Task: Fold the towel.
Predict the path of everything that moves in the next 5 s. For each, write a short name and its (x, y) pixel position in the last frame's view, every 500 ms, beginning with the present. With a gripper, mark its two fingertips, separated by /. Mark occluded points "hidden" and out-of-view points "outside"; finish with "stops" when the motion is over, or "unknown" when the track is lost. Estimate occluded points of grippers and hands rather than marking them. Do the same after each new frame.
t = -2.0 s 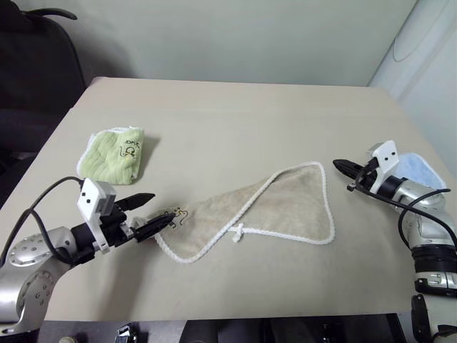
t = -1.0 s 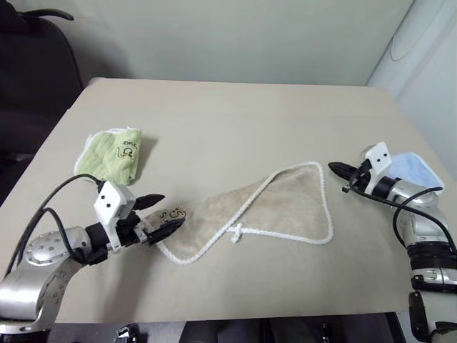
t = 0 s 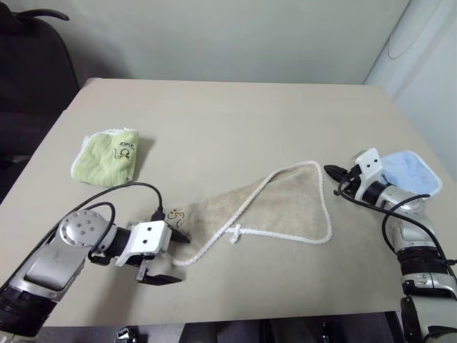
beige towel with white trim: (250, 212) (250, 212) (252, 209) (252, 209) (252, 205) (255, 158) (251, 167) (239, 183) (236, 170) (236, 116) (239, 160)
left gripper: (191, 242)/(182, 280) (194, 253)/(193, 258) (196, 226)/(195, 230) (196, 224)/(196, 228) (191, 194)/(190, 199) (171, 156)/(171, 160) (162, 166)/(162, 170) (153, 172)/(153, 177) (150, 155)/(149, 159) (129, 83)/(130, 87) (137, 168)/(137, 172)
right gripper: (323, 168)/(326, 166) (327, 165)/(329, 163) (312, 160)/(320, 152) (312, 171)/(321, 164) (320, 161)/(322, 159) (352, 129)/(354, 126) (355, 148)/(357, 145) (339, 152)/(343, 149) (328, 137)/(332, 134) (353, 89)/(356, 85) (346, 133)/(350, 130)

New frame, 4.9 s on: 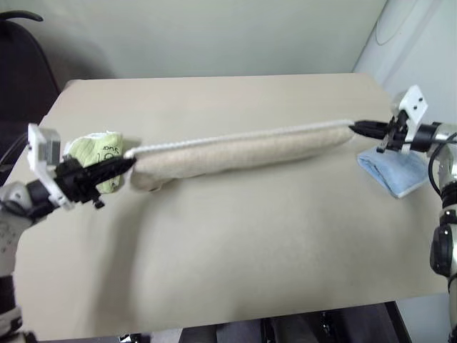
beige towel with white trim: (239, 153) (239, 187) (230, 180) (230, 182) (228, 182) (226, 183) (223, 184) (228, 182) (243, 176) (241, 178) (235, 181)
left gripper: (135, 159)/(134, 163) (147, 205)/(146, 209) (147, 176)/(146, 179) (137, 178)/(157, 188) (115, 138)/(146, 146) (172, 156)/(196, 169) (178, 158)/(202, 172) (182, 159)/(206, 173) (186, 161)/(209, 175) (177, 163)/(199, 171) (165, 167)/(184, 165)
right gripper: (349, 127)/(353, 124) (336, 158)/(339, 154) (313, 151)/(316, 148) (308, 157)/(317, 152) (327, 150)/(332, 157) (313, 171)/(323, 183) (295, 162)/(308, 179) (297, 154)/(307, 167) (316, 135)/(321, 142) (300, 142)/(306, 144) (277, 157)/(284, 152)

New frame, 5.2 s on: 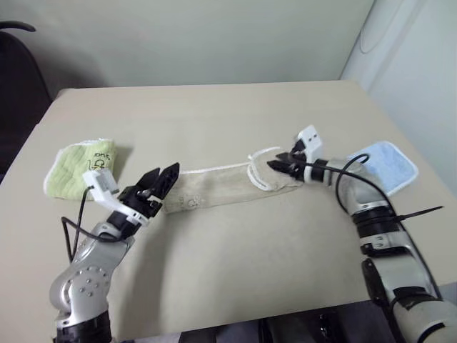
beige towel with white trim: (232, 182) (231, 183) (234, 182) (239, 179) (246, 175) (257, 168) (275, 159) (275, 164) (276, 169) (275, 172) (273, 172)
left gripper: (160, 168)/(179, 163) (180, 197)/(184, 200) (183, 196)/(184, 202) (182, 194)/(183, 199) (199, 175)/(199, 180) (222, 149)/(222, 154) (268, 134)/(267, 138) (255, 137)/(263, 141) (243, 140)/(258, 144) (260, 169)/(263, 172) (247, 175)/(248, 178)
right gripper: (267, 163)/(275, 156) (266, 168)/(272, 167) (270, 159)/(274, 158) (276, 146)/(279, 145) (285, 143)/(292, 140) (300, 127)/(311, 123) (318, 114)/(333, 111) (314, 123)/(324, 121) (310, 132)/(314, 130) (285, 161)/(288, 159) (278, 167)/(281, 167)

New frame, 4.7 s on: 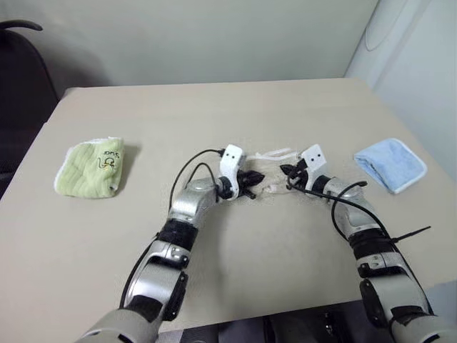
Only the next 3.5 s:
beige towel with white trim: (274, 172) (272, 172) (270, 171) (276, 163) (325, 150) (379, 149) (376, 148) (370, 148)
left gripper: (264, 174)/(264, 177) (235, 175)/(237, 178) (207, 177)/(209, 179) (194, 178)/(196, 181) (203, 181)/(205, 183) (209, 177)/(212, 180) (192, 162)/(196, 165) (173, 146)/(179, 148)
right gripper: (280, 166)/(283, 165) (277, 168)/(280, 168) (273, 169)/(277, 171) (280, 161)/(283, 164) (332, 148)/(335, 151) (390, 149)/(393, 153) (394, 125)/(397, 131) (370, 108)/(374, 116)

